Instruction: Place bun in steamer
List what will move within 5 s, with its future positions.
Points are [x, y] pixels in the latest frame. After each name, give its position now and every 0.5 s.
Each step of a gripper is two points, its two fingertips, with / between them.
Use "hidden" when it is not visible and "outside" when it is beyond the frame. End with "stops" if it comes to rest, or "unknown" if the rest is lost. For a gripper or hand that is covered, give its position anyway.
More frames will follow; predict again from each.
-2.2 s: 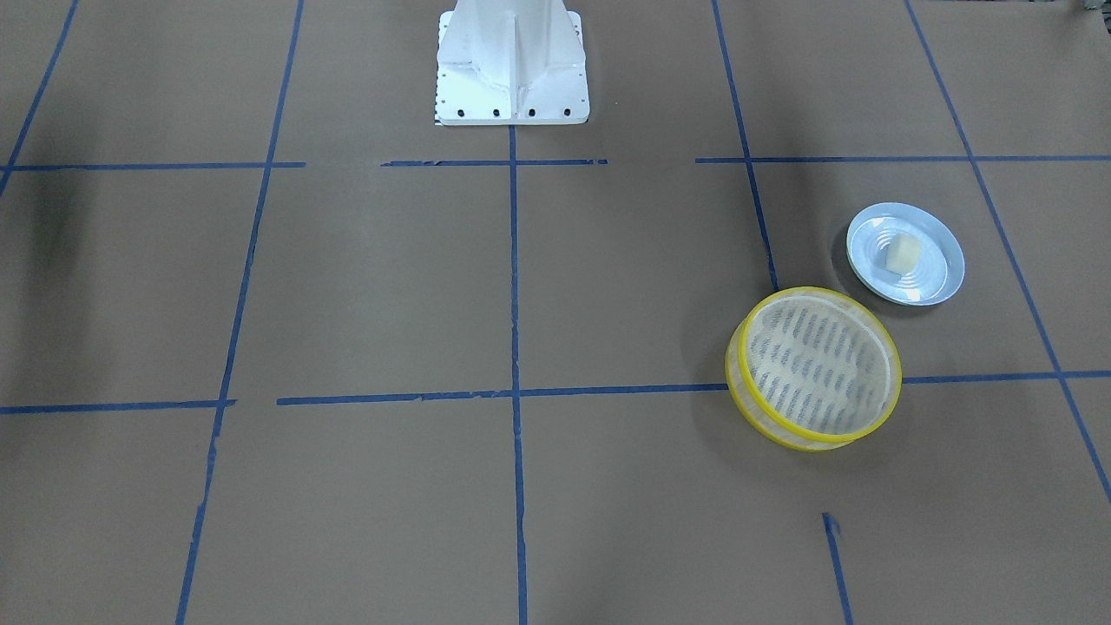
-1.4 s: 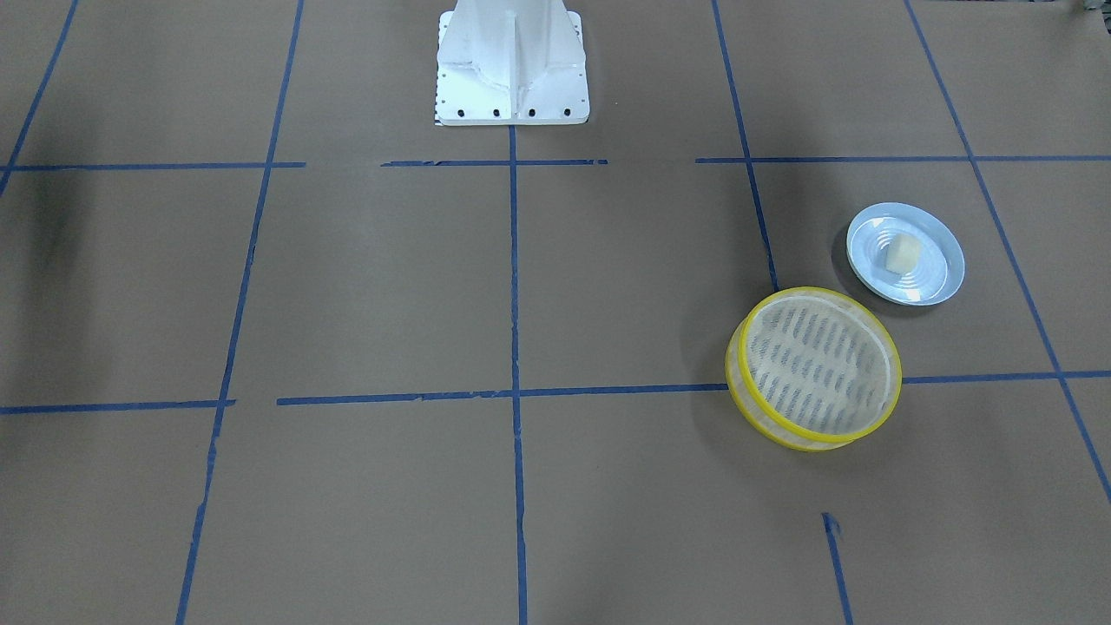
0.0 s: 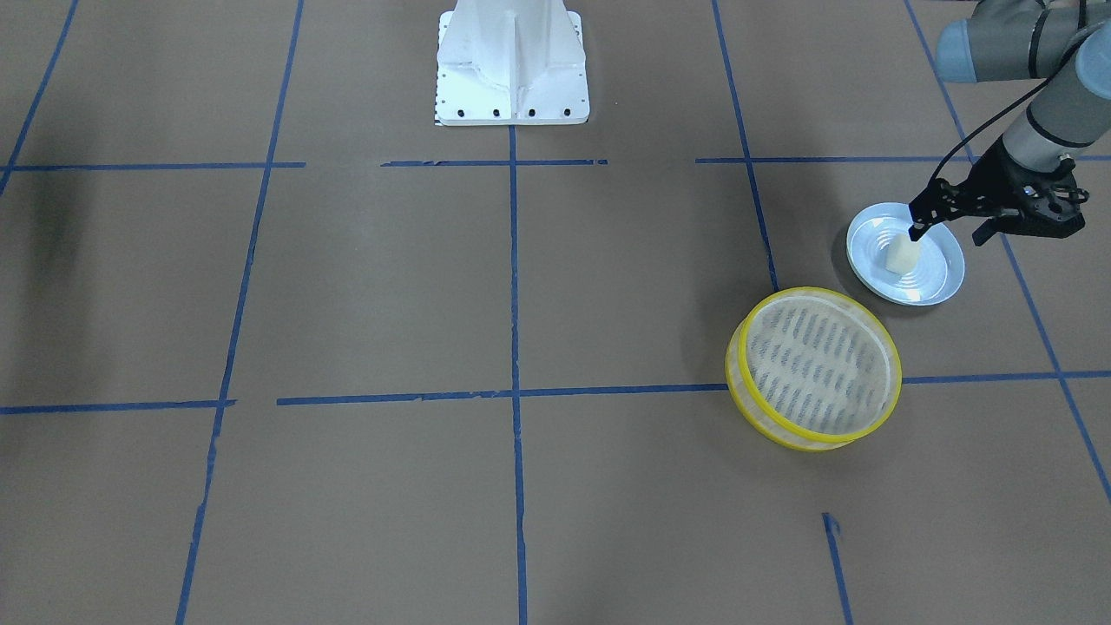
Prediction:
white bun: [903, 254] [903, 254] [903, 254] [903, 254] [904, 255] [904, 254] [904, 252] [939, 248] [993, 261] [977, 288] [885, 316]
robot's left gripper: [972, 243]/[913, 238] [957, 252]/[901, 248] [946, 254]/[891, 249] [928, 254]/[876, 250] [915, 256]/[881, 253] [904, 257]/[889, 255] [902, 254]/[890, 252] [930, 246]/[917, 245] [1024, 253]/[1006, 252] [970, 287]/[951, 287] [844, 321]/[828, 320]

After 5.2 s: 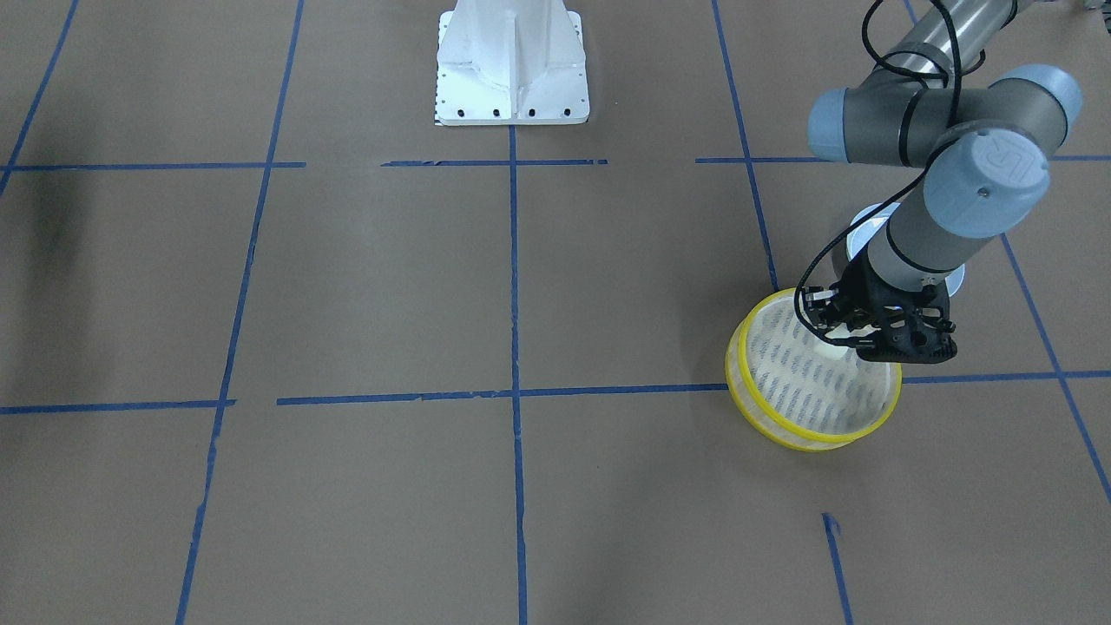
white bun: [845, 328] [826, 339] [807, 349] stops
robot's left gripper: [837, 333]/[821, 332] [824, 349]/[810, 348] [813, 349]/[795, 348] [833, 349]/[782, 346] [843, 346]/[777, 341] [886, 323]/[814, 316] [1054, 317]/[971, 305] outside outside outside outside

